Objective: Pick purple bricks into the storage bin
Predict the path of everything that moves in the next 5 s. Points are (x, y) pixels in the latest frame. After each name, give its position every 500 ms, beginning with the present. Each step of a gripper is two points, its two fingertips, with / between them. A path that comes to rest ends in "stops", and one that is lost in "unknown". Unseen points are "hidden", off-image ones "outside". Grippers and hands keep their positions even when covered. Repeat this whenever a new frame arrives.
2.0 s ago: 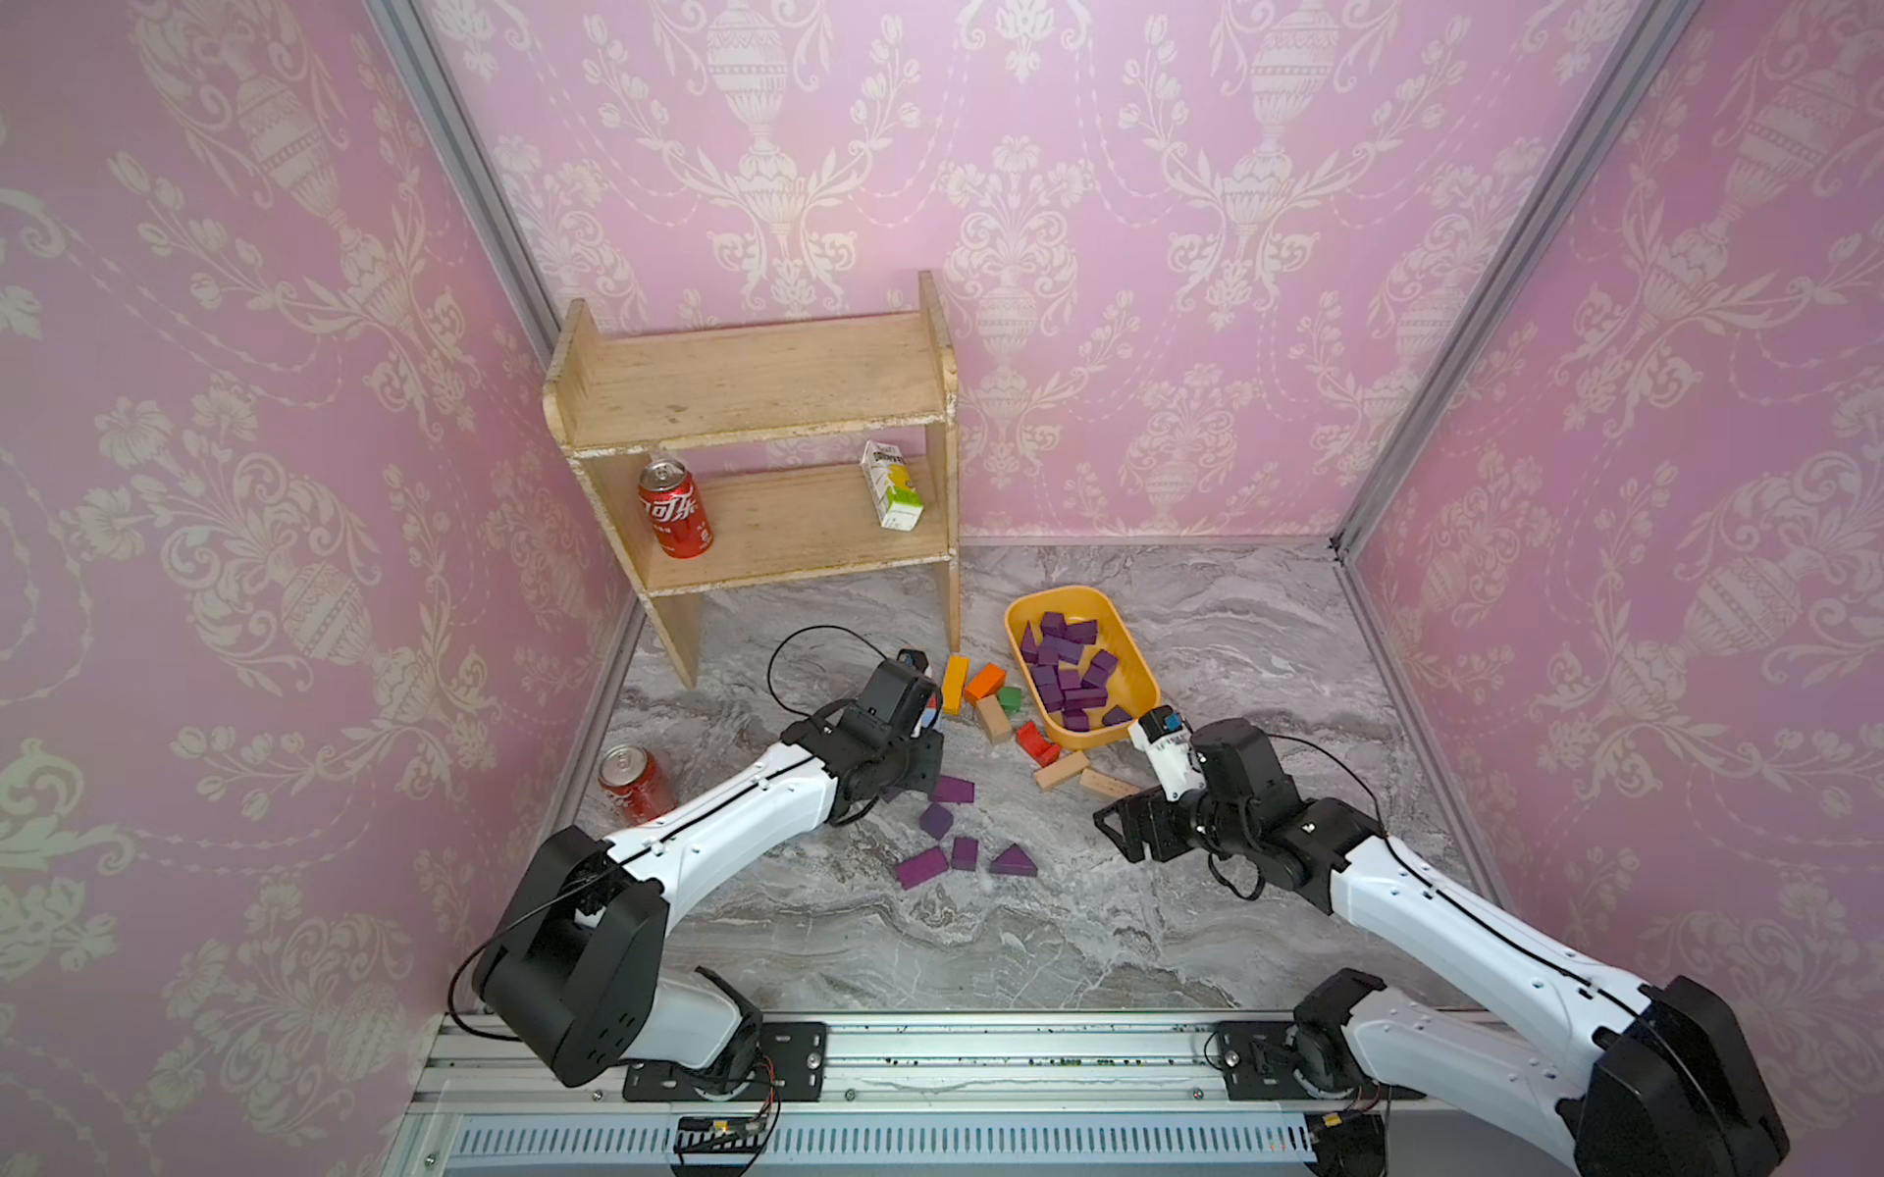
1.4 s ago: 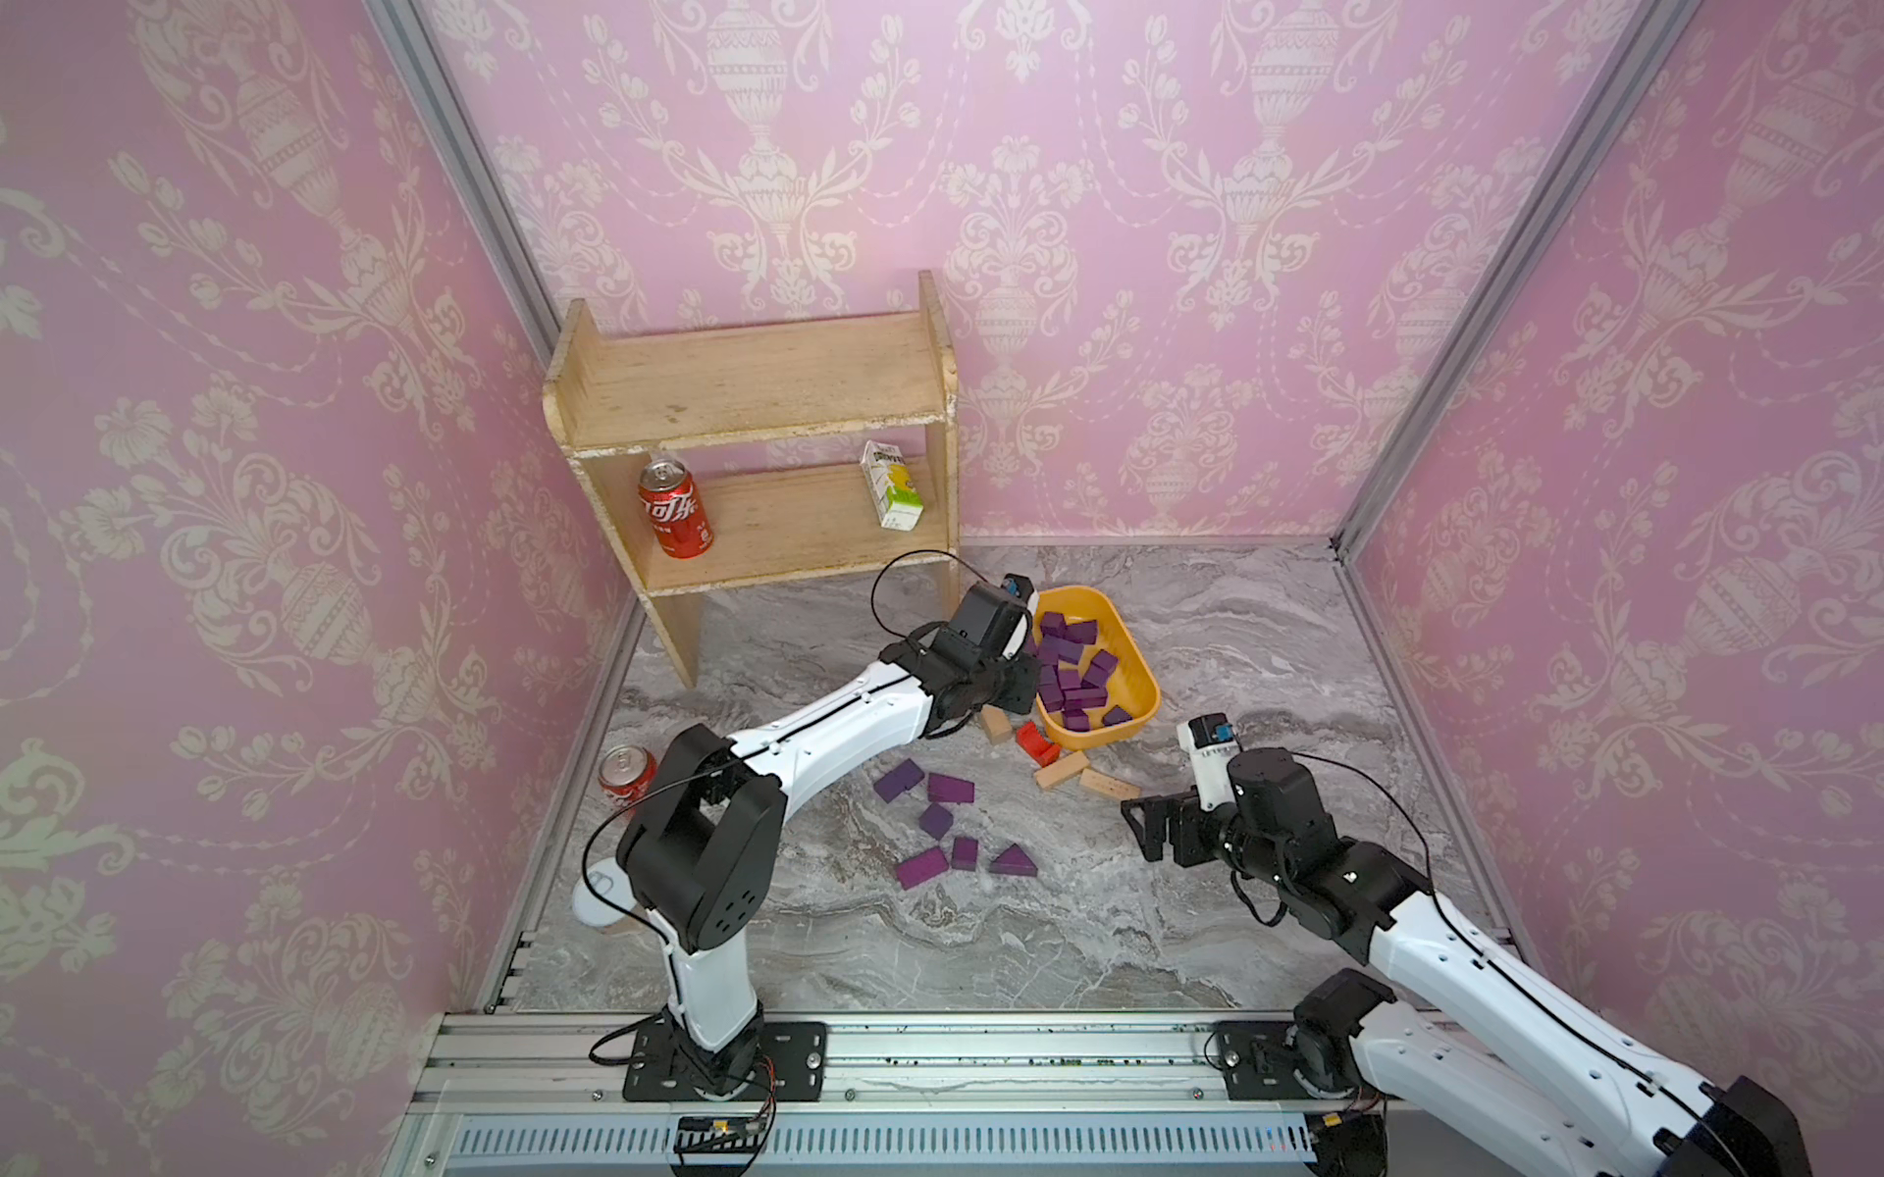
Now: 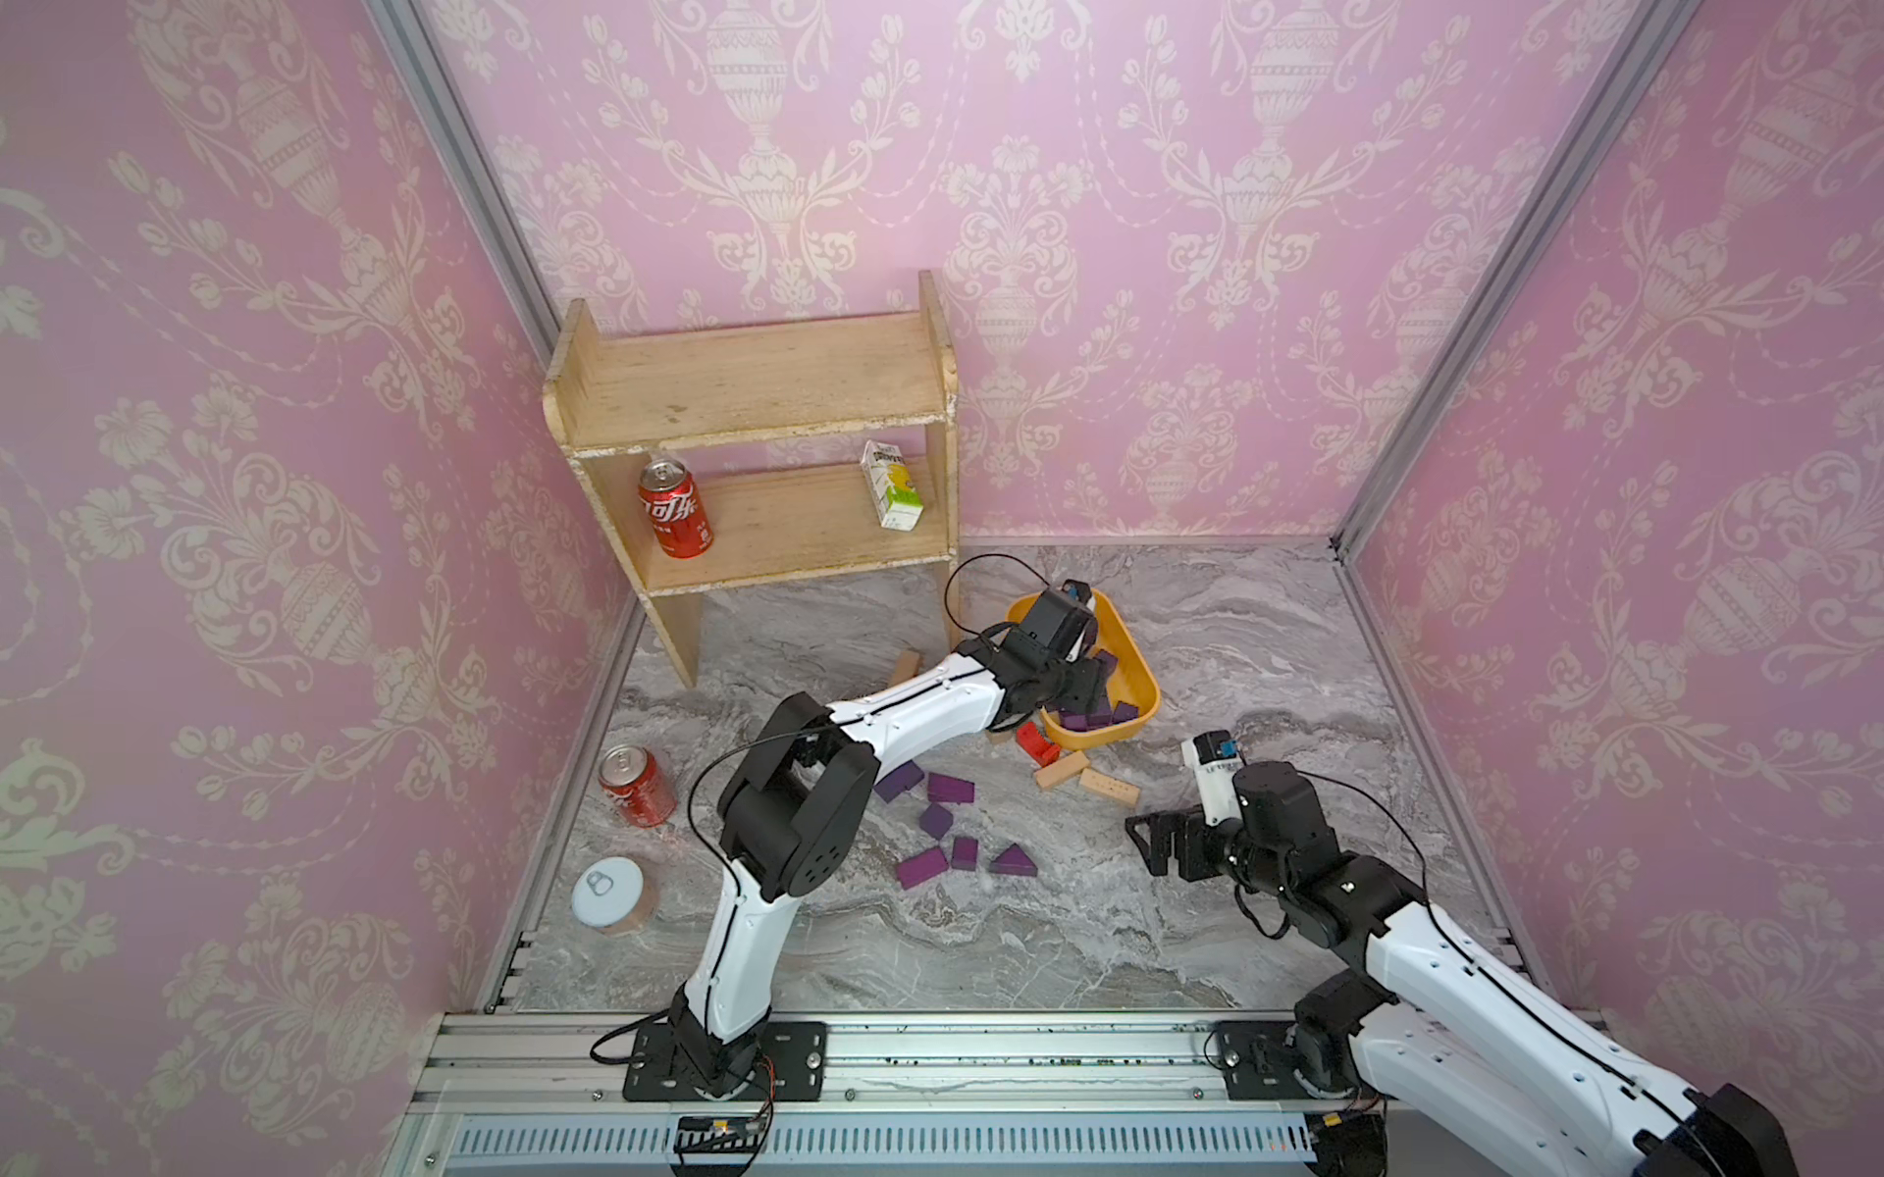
robot's left gripper: (1053, 665)/(1100, 680) (941, 675)/(1006, 700) (873, 716)/(951, 741) (873, 718)/(951, 744) (865, 723)/(942, 748) (864, 723)/(942, 747) stops
robot's right gripper: (1127, 824)/(1191, 812) (1057, 842)/(1100, 814) (1010, 878)/(1047, 840) (991, 881)/(1021, 850) (996, 868)/(1016, 849) (995, 840)/(1015, 822) (993, 852)/(1019, 829) (993, 871)/(1020, 846) (1001, 872)/(1018, 856) (1000, 869)/(1016, 854) (1006, 786)/(1023, 775)

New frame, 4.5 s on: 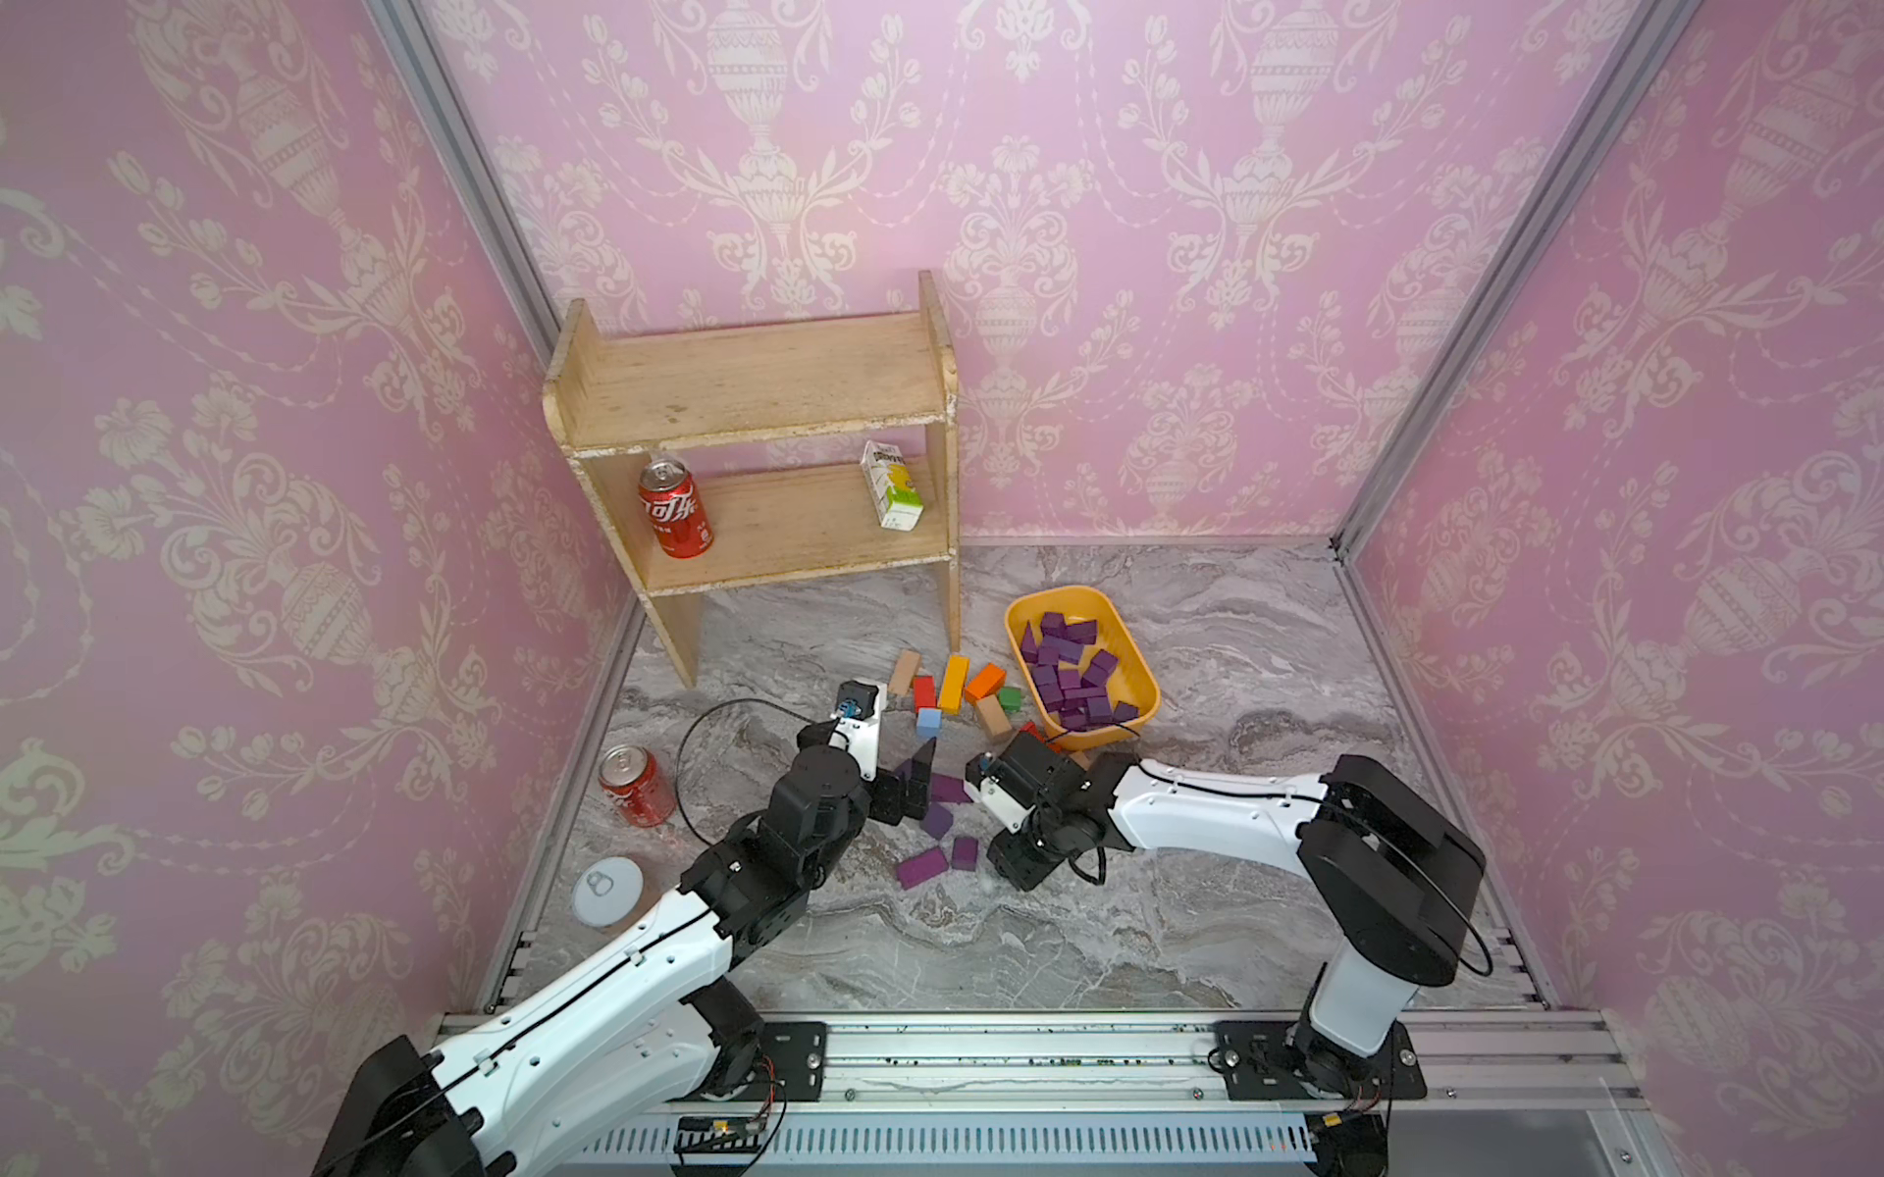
robot's left gripper: (855, 721)/(933, 743) (851, 719)/(928, 740) (854, 717)/(930, 737) (869, 707)/(945, 729) (891, 695)/(964, 720) (906, 691)/(978, 718) (911, 707)/(982, 728) (887, 700)/(962, 716) (875, 715)/(949, 731) stops
robot's right gripper: (1000, 869)/(1016, 854) (1006, 787)/(1023, 775) (1049, 673)/(1068, 668) (1087, 673)/(1106, 669) (1105, 676)/(1142, 668) (1122, 698)/(1164, 688) (1079, 770)/(1119, 754) (995, 824)/(1028, 802) (966, 860)/(995, 833) (951, 869)/(978, 839) (952, 862)/(971, 841)

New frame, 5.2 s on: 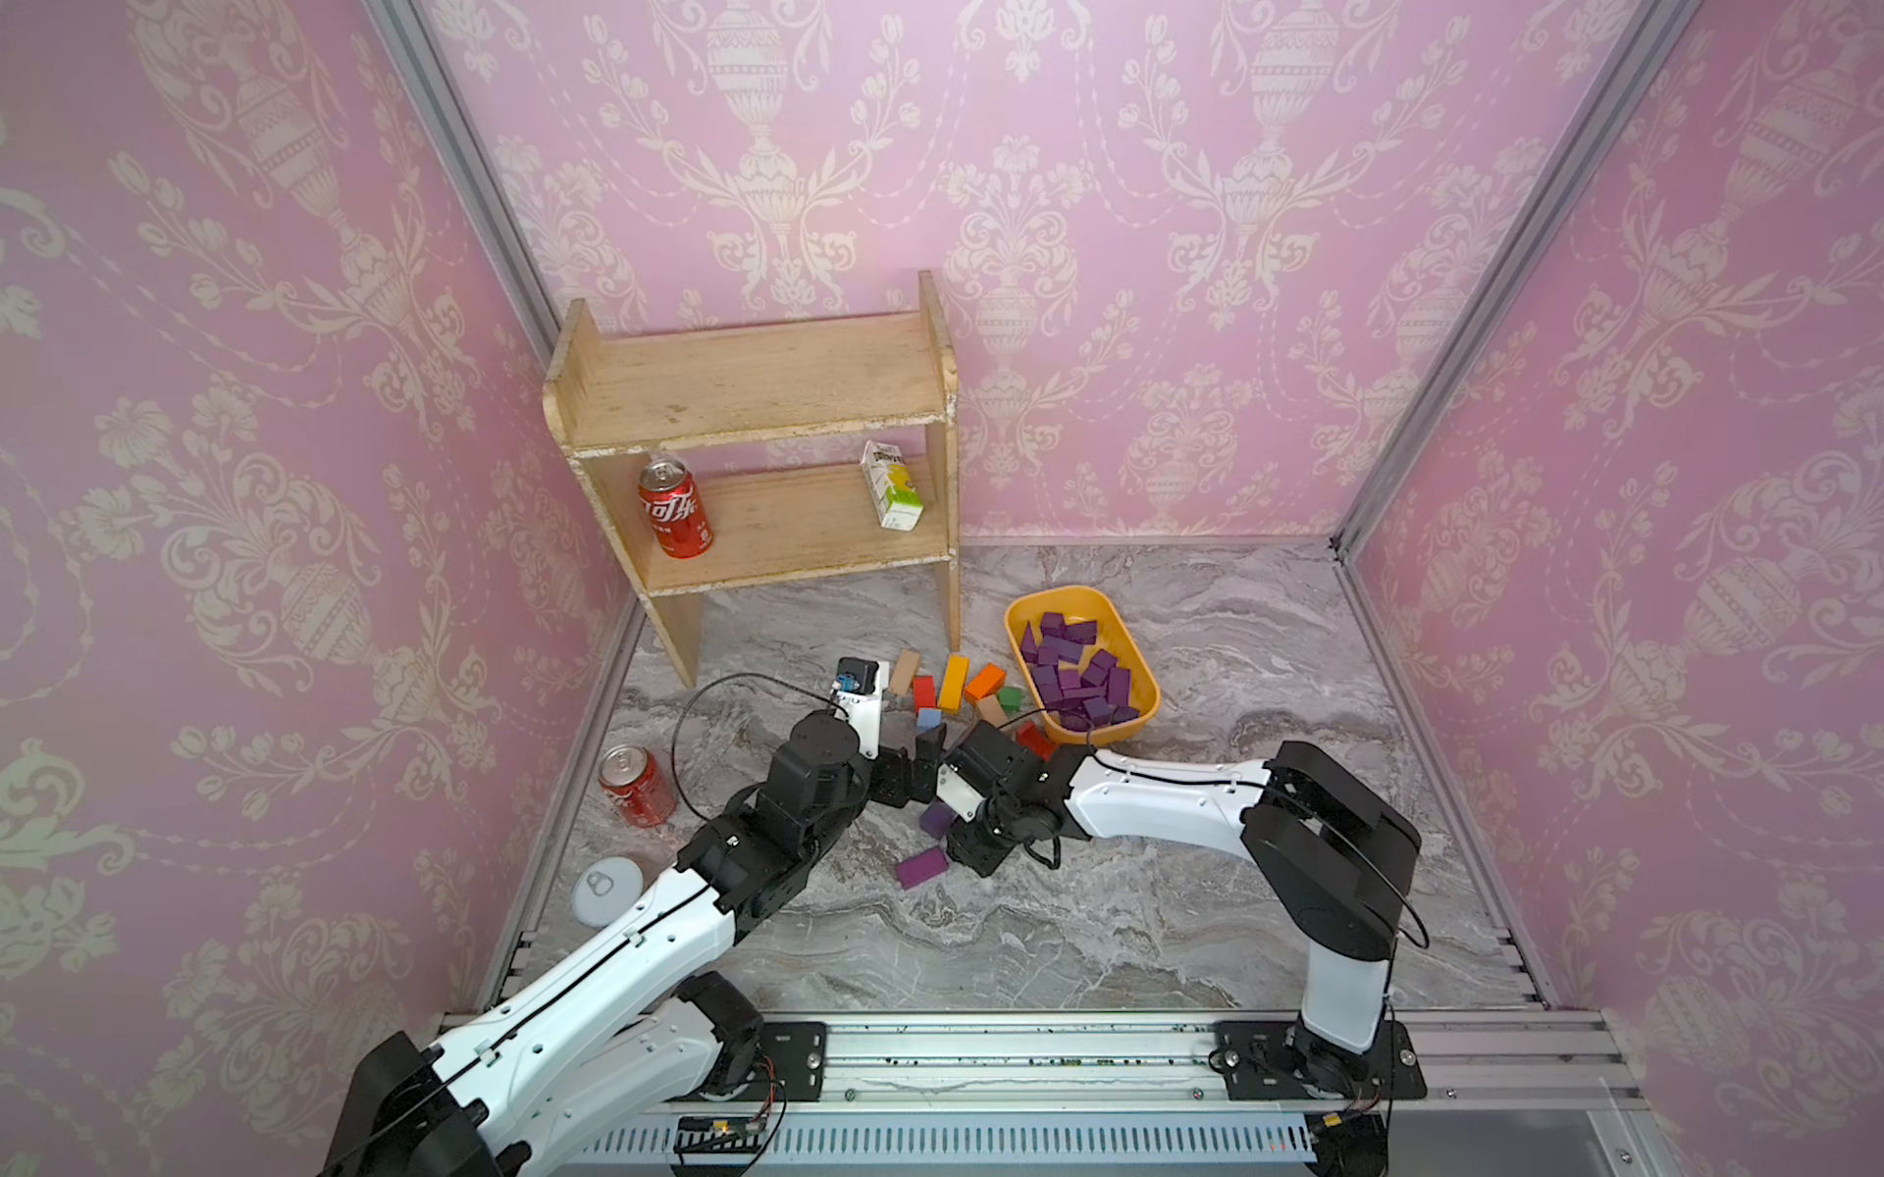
robot's left gripper: (868, 711)/(944, 730) (863, 705)/(940, 724) (879, 700)/(954, 718) (891, 707)/(963, 727) (897, 705)/(969, 728) (880, 741)/(952, 766) (888, 791)/(945, 814) (899, 792)/(951, 812) stops
robot's right gripper: (952, 854)/(967, 837) (1003, 761)/(1021, 748) (1070, 687)/(1089, 681) (1080, 697)/(1101, 690) (1082, 722)/(1117, 711) (1096, 773)/(1131, 760) (1100, 805)/(1137, 786) (1103, 825)/(1144, 802) (1105, 830)/(1148, 806) stops

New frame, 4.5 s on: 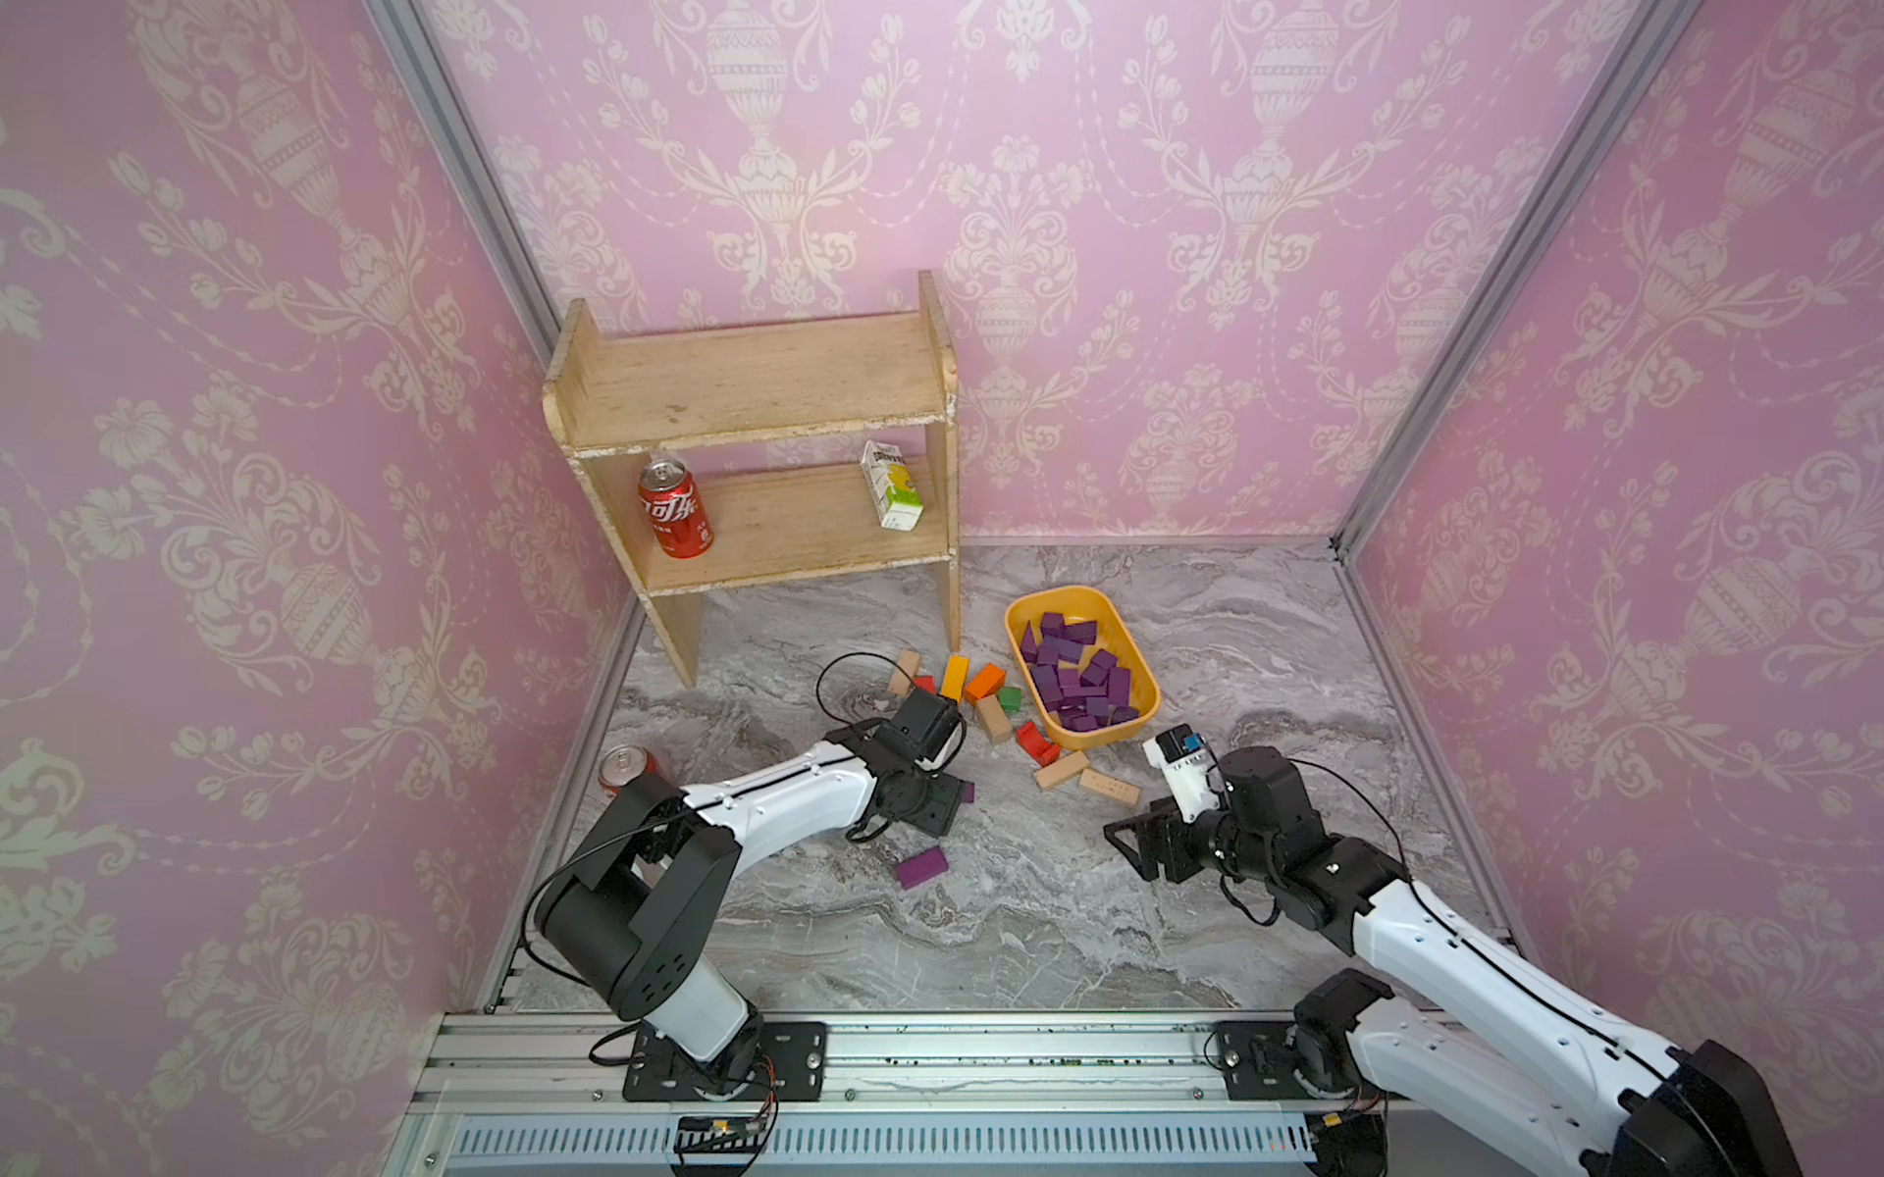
robot's left gripper: (907, 791)/(951, 809) (914, 796)/(952, 813) (918, 805)/(949, 819) (930, 795)/(952, 805) (1004, 694)/(1027, 704) (1048, 682)/(1069, 692) (1063, 680)/(1095, 695) (1043, 676)/(1089, 698) (927, 724)/(986, 749) (860, 740)/(937, 765) (842, 750)/(920, 773)
robot's right gripper: (1105, 831)/(1149, 809) (1104, 837)/(1149, 816) (1103, 835)/(1149, 814) (1105, 830)/(1154, 808) (1122, 815)/(1185, 795) (1137, 821)/(1203, 807) (1137, 819)/(1203, 807) (1134, 819)/(1199, 806) (1105, 840)/(1161, 817) (1000, 798)/(1038, 768) (962, 800)/(987, 776)

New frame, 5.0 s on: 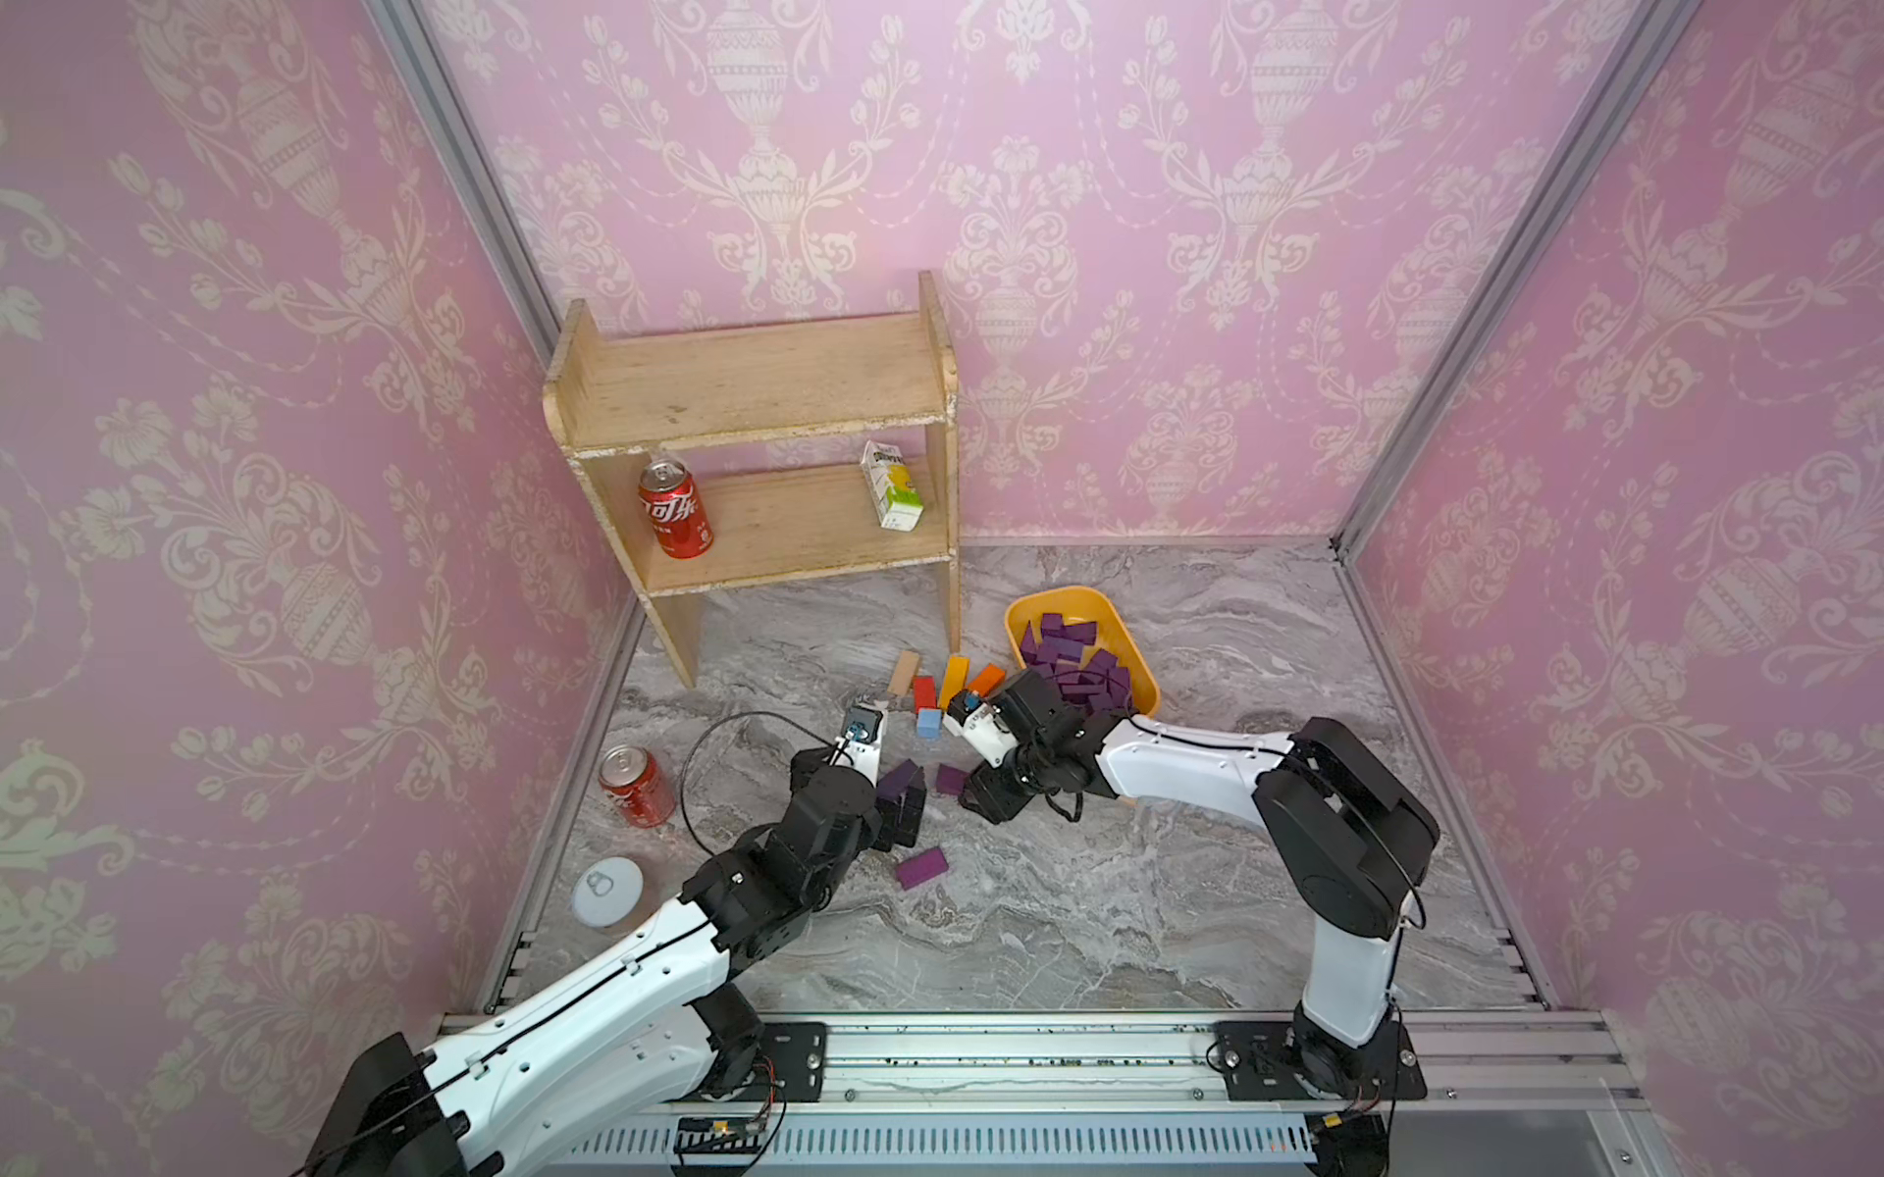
purple rectangular brick: (960, 783) (960, 779) (960, 775) (984, 742) (1085, 689) stops
robot's left gripper: (842, 749)/(920, 773) (838, 749)/(917, 772) (836, 749)/(914, 770) (832, 749)/(910, 770) (874, 722)/(948, 753) (907, 721)/(976, 760) (883, 771)/(950, 813) (875, 816)/(931, 849) (900, 848)/(941, 878) (929, 854)/(947, 867) (972, 790)/(992, 803)
robot's right gripper: (962, 800)/(987, 776) (951, 793)/(976, 768) (950, 780)/(963, 766) (966, 741)/(982, 728) (1072, 671)/(1092, 663) (1097, 690)/(1138, 680) (1092, 722)/(1144, 706) (1104, 769)/(1164, 741) (1101, 772)/(1160, 747) (1106, 770)/(1167, 747) (1109, 777)/(1172, 757)

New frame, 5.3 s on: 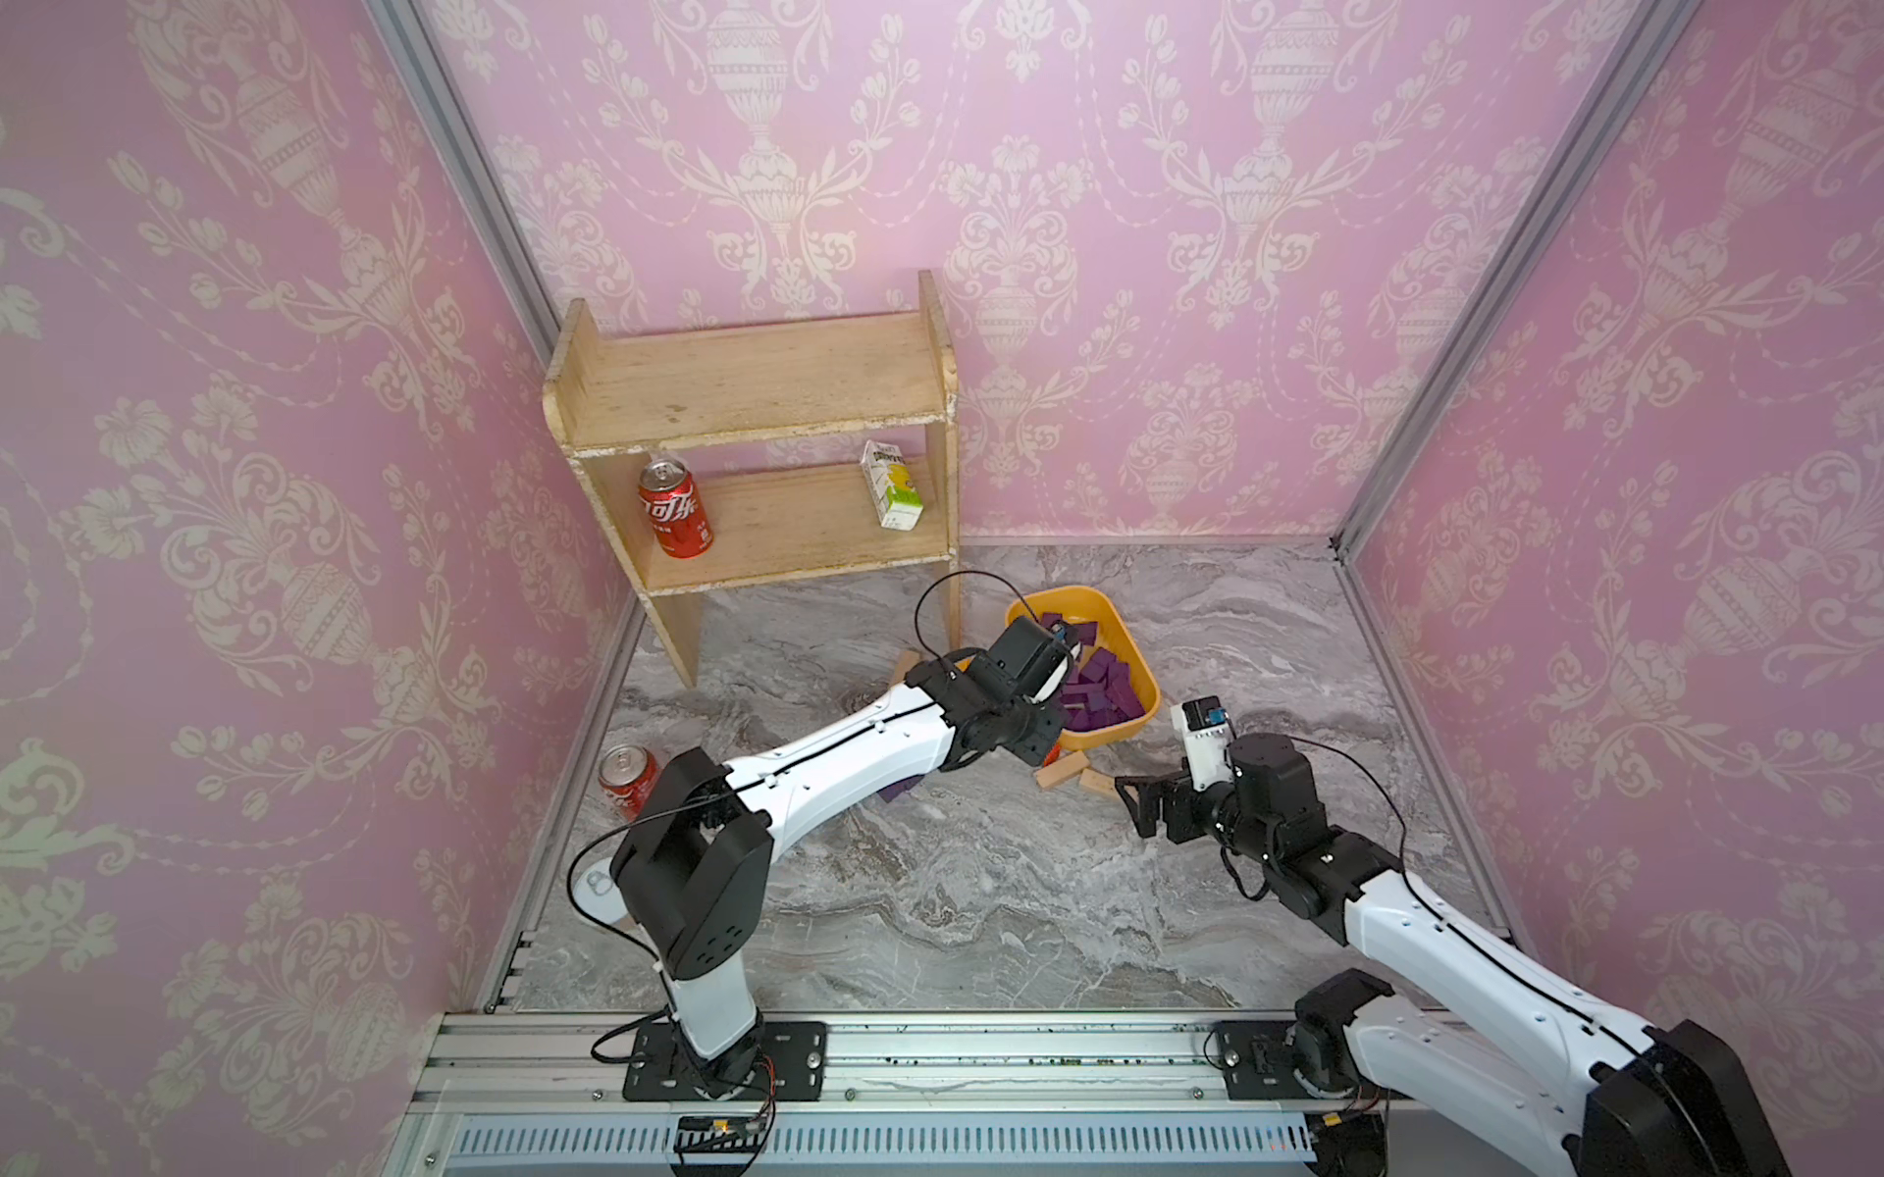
dark purple brick: (898, 780) (898, 780) (898, 780) (898, 780) hidden hidden hidden hidden hidden hidden (1080, 674)
robot's left gripper: (1028, 715)/(1048, 728) (1097, 666)/(1115, 679) (1082, 644)/(1136, 681) (998, 646)/(1065, 686) (885, 711)/(962, 738) (833, 733)/(915, 744) (812, 743)/(896, 749) (811, 747)/(895, 752) (810, 749)/(893, 753) (821, 727)/(904, 734) (872, 695)/(949, 714)
robot's right gripper: (1118, 782)/(1181, 763) (1125, 777)/(1191, 764) (1123, 793)/(1190, 783) (1114, 788)/(1179, 777) (1044, 794)/(1096, 769) (938, 792)/(970, 768) (915, 796)/(940, 774) (905, 791)/(929, 770) (905, 777)/(921, 763) (977, 701)/(995, 692) (1077, 647)/(1097, 645)

